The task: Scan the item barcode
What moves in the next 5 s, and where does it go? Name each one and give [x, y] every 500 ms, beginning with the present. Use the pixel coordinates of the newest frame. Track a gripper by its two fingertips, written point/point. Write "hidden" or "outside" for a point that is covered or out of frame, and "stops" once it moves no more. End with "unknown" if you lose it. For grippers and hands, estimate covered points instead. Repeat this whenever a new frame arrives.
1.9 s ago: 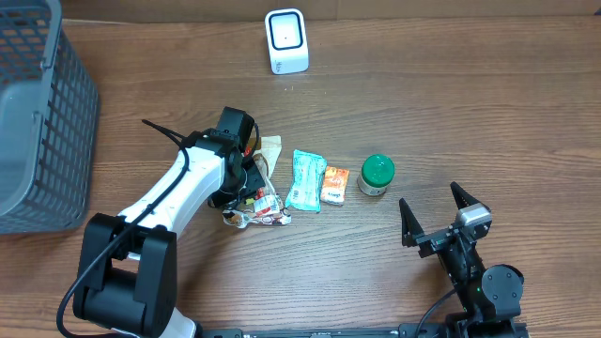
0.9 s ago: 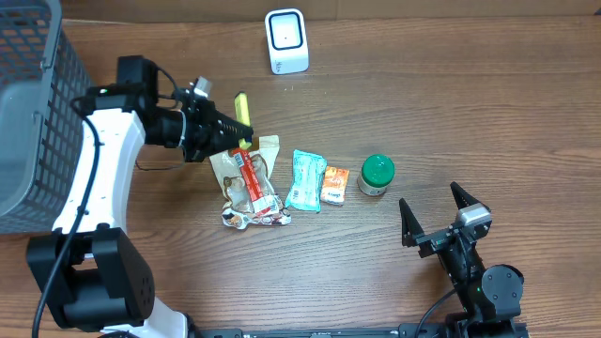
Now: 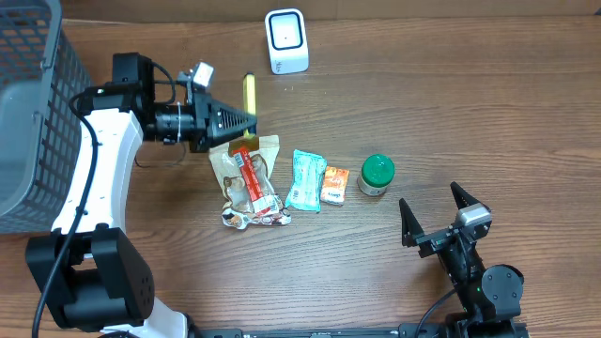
yellow highlighter with dark cap: [250, 105] [224, 153] [235, 185] [237, 192] [237, 192] [237, 192] [233, 187] [246, 162] [271, 124] [296, 87] [305, 53]
robot's left gripper: [250, 127]/[250, 127] [224, 170]/[226, 169] [221, 181]/[242, 178] [228, 178]/[240, 178] [232, 172]/[244, 173] [238, 177]/[240, 177] [235, 178]/[235, 178] [236, 118]/[236, 118] [246, 69]/[246, 69] [296, 61]/[296, 61] [308, 32]/[308, 32]

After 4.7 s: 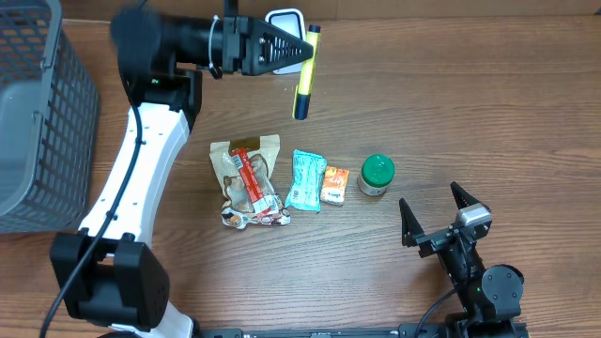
yellow highlighter with dark cap: [306, 72] [303, 45] [283, 84] [292, 88] [319, 68] [323, 60] [361, 110] [374, 120] [378, 115] [333, 82] [289, 42]
robot's left gripper: [310, 52]/[310, 52] [302, 17]/[302, 17] [261, 75]/[261, 75] [306, 24]/[305, 24] [321, 31]/[321, 31] [317, 25]/[316, 26] [363, 76]/[363, 76] [377, 159]/[377, 159] [386, 66]/[386, 66] [347, 59]/[347, 59] [282, 4]/[282, 4]

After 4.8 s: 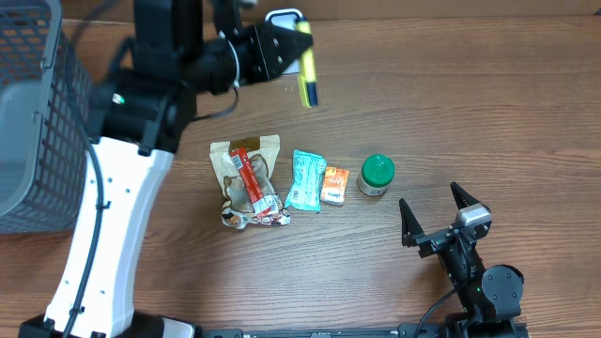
yellow highlighter with dark cap: [306, 62] [288, 27] [288, 21] [281, 32] [278, 36] [319, 63] hidden hidden hidden hidden [454, 152]
robot's left gripper: [301, 38]/[301, 38] outside outside [277, 16]/[277, 16] [274, 16]/[274, 16] [309, 36]/[309, 36] [422, 104]/[422, 104] [458, 129]/[458, 129] [454, 154]/[459, 154] [436, 141]/[468, 144] [266, 65]/[304, 55]

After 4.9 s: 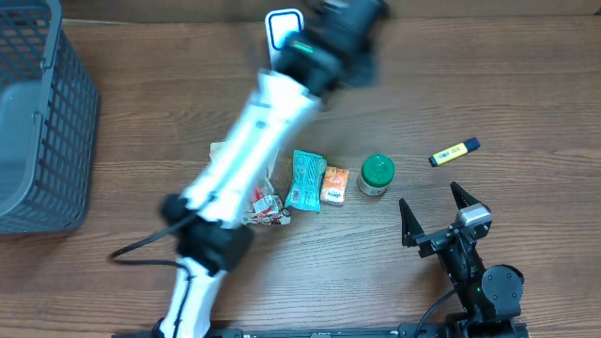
robot's left gripper: [316, 70]/[352, 63] [128, 94]/[167, 70] [107, 101]/[152, 72] stops
robot's right gripper: [403, 201]/[451, 185] [403, 201]/[451, 185] [413, 195]/[464, 181] [408, 197]/[451, 187] [443, 185]/[490, 182] [420, 118]/[470, 135] [375, 137]/[415, 155] [359, 156]/[401, 169] [357, 174]/[393, 184] stops

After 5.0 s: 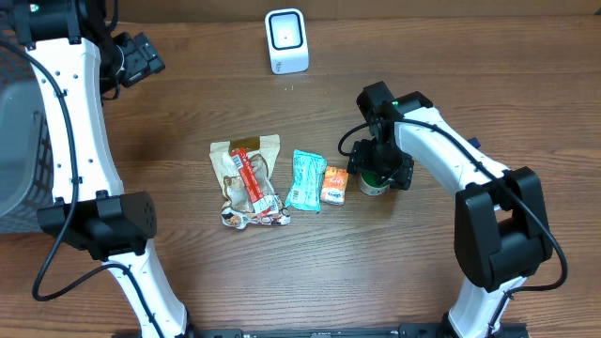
small jar with green lid: [376, 175] [370, 176] [364, 177] [354, 180] [333, 186] [334, 166] [338, 134] [334, 69] hidden [301, 9] [293, 9]
robot's right gripper: [357, 177]/[391, 186] [360, 183]/[389, 191] [365, 185]/[393, 192] [336, 184]/[365, 199] [313, 181]/[337, 204] [313, 171]/[338, 189] [324, 145]/[350, 155] [316, 61]/[344, 65] outside outside [279, 15]/[301, 14]

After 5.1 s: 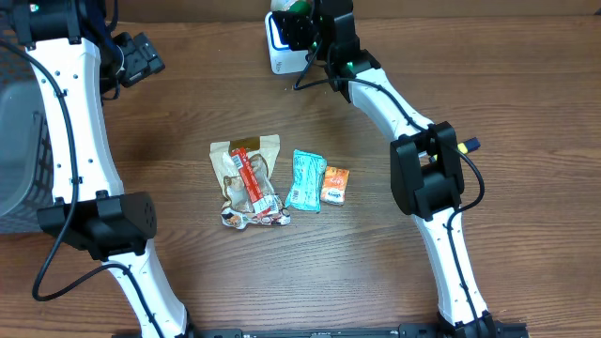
small jar with green lid: [291, 8] [326, 11] [428, 67] [440, 110] [435, 147] [444, 164] stops
robot's right gripper: [278, 15]/[300, 14] [304, 1]/[324, 8] [428, 60]/[451, 78] [423, 123]/[447, 136] [421, 150]/[446, 162] [429, 166]/[460, 179] [423, 139]/[458, 152] [349, 163]/[373, 165] [344, 183]/[361, 185] [339, 181]/[354, 184] [339, 194]/[339, 194]

